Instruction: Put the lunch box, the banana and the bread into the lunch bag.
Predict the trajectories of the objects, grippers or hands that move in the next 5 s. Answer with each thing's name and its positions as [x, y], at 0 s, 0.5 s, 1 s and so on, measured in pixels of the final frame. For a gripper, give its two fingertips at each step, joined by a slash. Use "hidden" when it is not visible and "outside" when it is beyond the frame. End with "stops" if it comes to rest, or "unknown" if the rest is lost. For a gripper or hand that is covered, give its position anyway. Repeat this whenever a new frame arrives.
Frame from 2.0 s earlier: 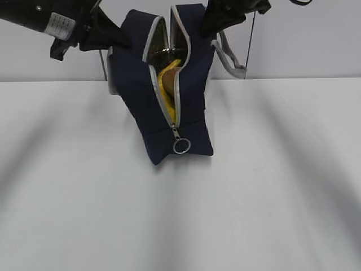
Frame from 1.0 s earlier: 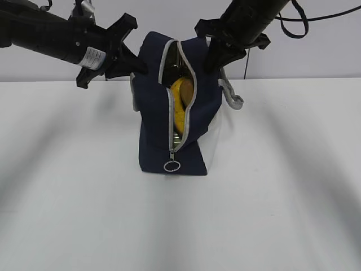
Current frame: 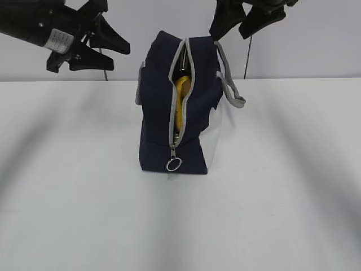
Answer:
robot's left gripper: [117, 64]/[130, 51] [84, 66]/[101, 56] [70, 67]/[87, 58] [72, 93]/[90, 84] [73, 94]/[89, 86] [73, 93]/[89, 85] [73, 93]/[89, 85] [73, 91]/[89, 83] stops
robot's right gripper: [215, 38]/[239, 36] [192, 36]/[218, 24] [218, 98]/[242, 83] [230, 133]/[256, 117] [229, 143]/[255, 127] [208, 174]/[229, 153] [181, 185]/[199, 165] [170, 191]/[186, 171] [163, 184]/[180, 165] [160, 177]/[177, 158] [161, 177]/[173, 165]

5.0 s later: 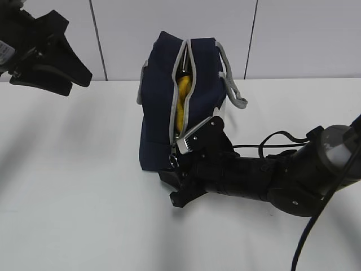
navy lunch bag: [180, 104] [180, 104] [180, 104] [180, 104] [180, 103] [180, 101] [180, 99] [178, 98] [175, 97] [174, 103] [174, 110]
robot's left gripper: [73, 89]/[89, 81] [73, 89]/[89, 82] [73, 89]/[89, 82] [73, 89]/[89, 82] [73, 89]/[89, 82] [73, 89]/[89, 82] [73, 89]/[89, 82] [73, 88]/[89, 81] [81, 72]/[95, 65] [93, 68]/[106, 63] [109, 73]/[120, 69]
robot's right gripper: [161, 177]/[172, 165] [169, 167]/[170, 166] [172, 167]/[172, 167] [172, 164]/[172, 164] [172, 152]/[172, 152] [170, 138]/[170, 138] [168, 120]/[168, 120] [161, 95]/[161, 95] [160, 65]/[160, 65] [163, 80]/[163, 80] [164, 63]/[164, 63]

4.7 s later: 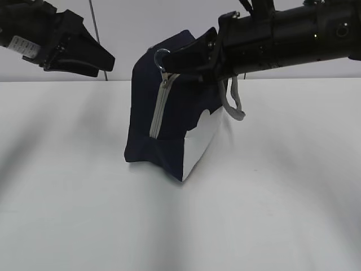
robot's left gripper: [101, 71]/[113, 65] [114, 81]/[122, 79] [123, 83]/[130, 83] [128, 73]/[134, 75] [150, 89]/[155, 91] [151, 89]/[154, 91] [152, 89]/[153, 89] [152, 90]/[152, 90] [151, 92]/[151, 92] [151, 91]/[151, 91] [150, 94]/[150, 94]
robot's right gripper: [165, 63]/[165, 63] [169, 68]/[169, 68] [177, 52]/[177, 52] [174, 47]/[174, 47] [174, 47]/[174, 47] [174, 47]/[174, 47] [175, 32]/[175, 32] [174, 13]/[174, 13] [181, 15]/[181, 15] [177, 2]/[177, 2] [176, 9]/[176, 9]

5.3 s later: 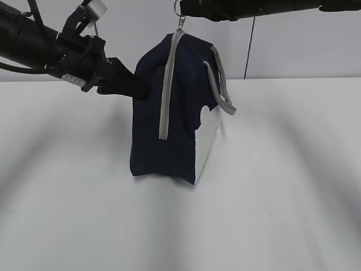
navy lunch bag: [175, 108] [174, 110] [174, 111] [174, 111] [174, 111] [176, 117] stops
robot's left gripper: [149, 94]/[149, 94] [148, 97]/[148, 97] [148, 97]/[148, 97] [148, 98]/[148, 98] [150, 101]/[150, 101] [143, 81]/[154, 77] [130, 35]/[146, 25] [96, 7]/outside [91, 5]/outside [150, 42]/[168, 34] [165, 56]/[180, 49]
robot's right gripper: [185, 6]/[185, 6] [188, 15]/[188, 15] [190, 22]/[190, 22] [187, 38]/[187, 38] [184, 35]/[184, 35] [181, 45]/[181, 45] [180, 49]/[180, 49] stops

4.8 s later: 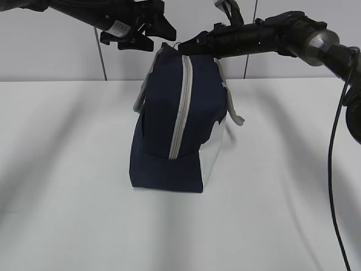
robot's left gripper: [158, 46]/[175, 37] [167, 54]/[178, 49] [169, 51]/[175, 48] [170, 47]/[171, 47] [173, 40]/[173, 40] [173, 41]/[173, 41] [173, 41]/[173, 41] [171, 42]/[176, 40] [154, 41]/[173, 33] [107, 43]/[127, 38] [74, 33]/[97, 28]
robot's right gripper: [180, 50]/[180, 50] [180, 50]/[180, 50] [180, 50]/[180, 50] [183, 41]/[183, 41] [185, 38]/[185, 38] [185, 54]/[185, 54] [186, 64]/[186, 64] [184, 64]/[187, 65] [180, 31]/[193, 38] [189, 12]/[202, 18] outside

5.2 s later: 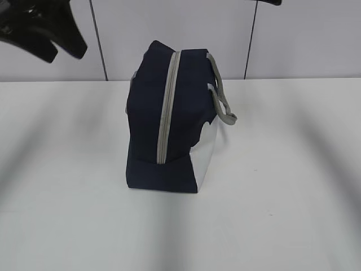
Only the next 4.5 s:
robot's left gripper: [55, 58]/[80, 55] outside outside outside stops
robot's right gripper: outside [195, 43]/[220, 32] [222, 86]/[247, 67] [255, 134]/[279, 114] [281, 148]/[307, 124] outside outside stops

